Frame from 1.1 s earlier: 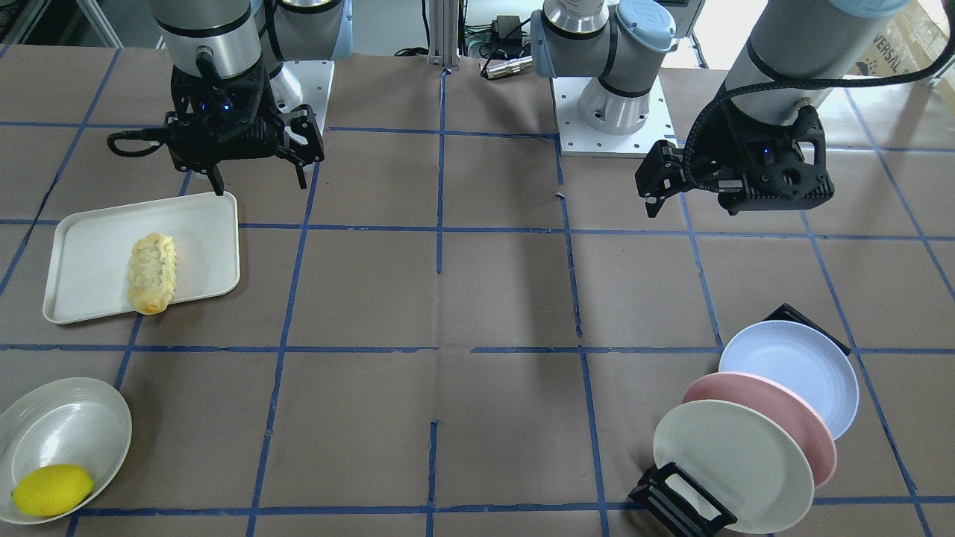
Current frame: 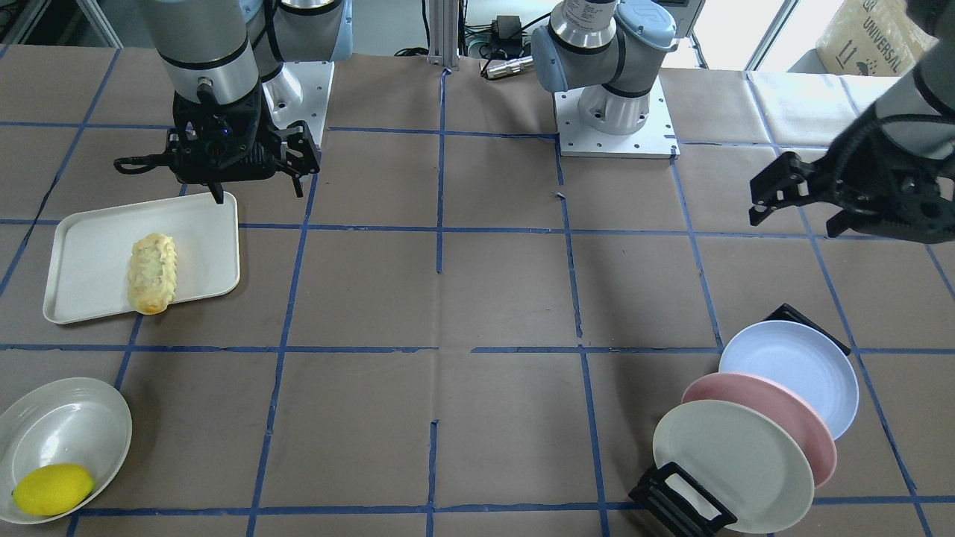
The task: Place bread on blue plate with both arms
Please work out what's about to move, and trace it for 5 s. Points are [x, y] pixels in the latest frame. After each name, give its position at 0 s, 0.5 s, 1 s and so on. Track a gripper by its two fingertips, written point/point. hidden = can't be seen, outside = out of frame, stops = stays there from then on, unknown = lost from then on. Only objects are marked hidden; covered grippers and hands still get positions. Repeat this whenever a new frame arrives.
yellow bread: [152, 273] [152, 273] [152, 273] [152, 273] [153, 272] [158, 257] [163, 241] [170, 222] [204, 230] [250, 249] [304, 283]
blue plate: [788, 382] [788, 382] [788, 382] [787, 381] [785, 379] [790, 365] [788, 347] [728, 292] [638, 290] [535, 313] [468, 333]
robot's left gripper: [825, 232]/[754, 221] [893, 313]/[835, 296] [888, 383]/[842, 368] [858, 398]/[821, 386] [835, 390]/[824, 387] [842, 387]/[839, 387] [850, 356]/[846, 355] [804, 294]/[801, 293] [675, 274]/[672, 273] [580, 307]/[576, 306] [513, 340]/[509, 339]
robot's right gripper: [297, 195]/[225, 201] [242, 217]/[173, 225] [190, 243]/[126, 253] [173, 272]/[112, 282] [182, 286]/[126, 298] [172, 283]/[145, 288] [179, 260]/[173, 261] [187, 241]/[180, 242] [189, 238]/[181, 239] [231, 251]/[223, 252] [324, 308]/[316, 309]

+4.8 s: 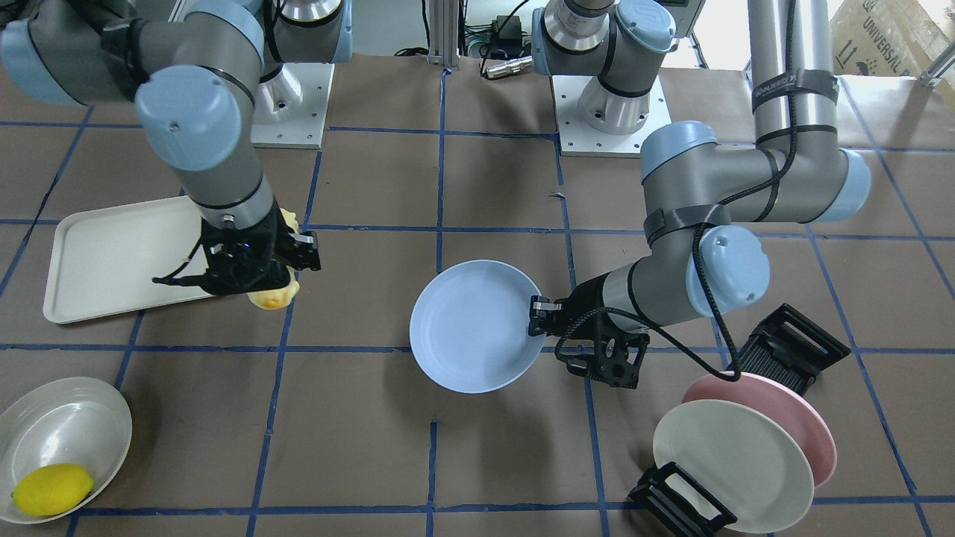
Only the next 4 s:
yellow bread: [276, 260] [339, 313] [391, 352] [413, 360] stops
blue plate: [477, 325] [455, 344] [441, 357] stops
robot's left gripper: [539, 329]/[535, 328] [497, 347]/[492, 345] [514, 359]/[480, 354] [603, 337]/[549, 334] [668, 286]/[605, 284] [678, 280]/[611, 277] [696, 243]/[624, 241] [696, 210]/[624, 209] [694, 198]/[622, 196]
robot's right gripper: [283, 279]/[275, 280] [362, 339]/[355, 340] [402, 357]/[392, 357] [425, 370]/[399, 371] [435, 367]/[379, 366] [383, 344]/[320, 343] [283, 280]/[212, 283] [261, 220]/[190, 221] [273, 186]/[202, 188]

